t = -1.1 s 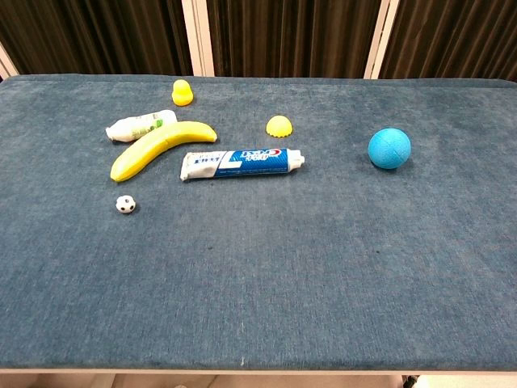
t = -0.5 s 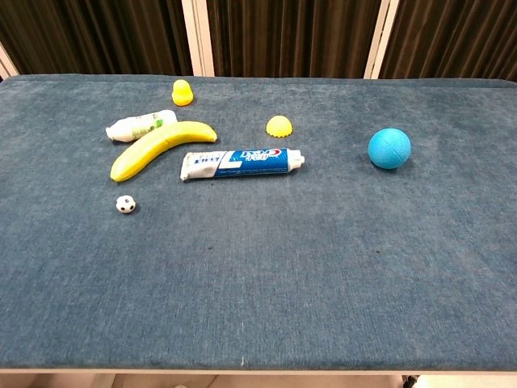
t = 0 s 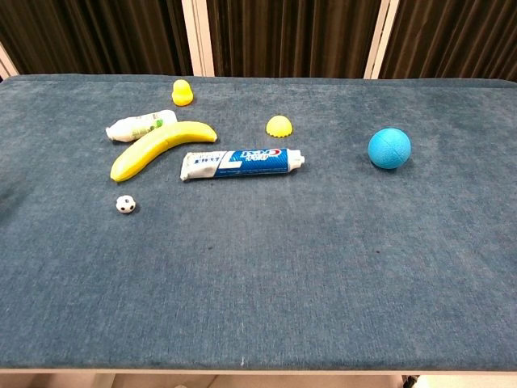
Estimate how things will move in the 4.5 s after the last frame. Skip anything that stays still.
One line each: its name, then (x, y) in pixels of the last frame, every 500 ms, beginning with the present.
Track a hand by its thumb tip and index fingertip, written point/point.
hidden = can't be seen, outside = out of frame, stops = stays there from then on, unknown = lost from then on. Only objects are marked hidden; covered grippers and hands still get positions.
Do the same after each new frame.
small soccer ball: (125, 205) (125, 205) (125, 205) (125, 205) (125, 205) (125, 204) (128, 201) (132, 197) (127, 181) (111, 133)
left robot hand: outside outside (51, 212)/(83, 151) (83, 217)/(107, 175) (104, 220)/(120, 185) (123, 215)/(135, 188) (129, 207)/(138, 190) (129, 203)/(137, 190) (125, 188)/(134, 174) (107, 141)/(119, 124)

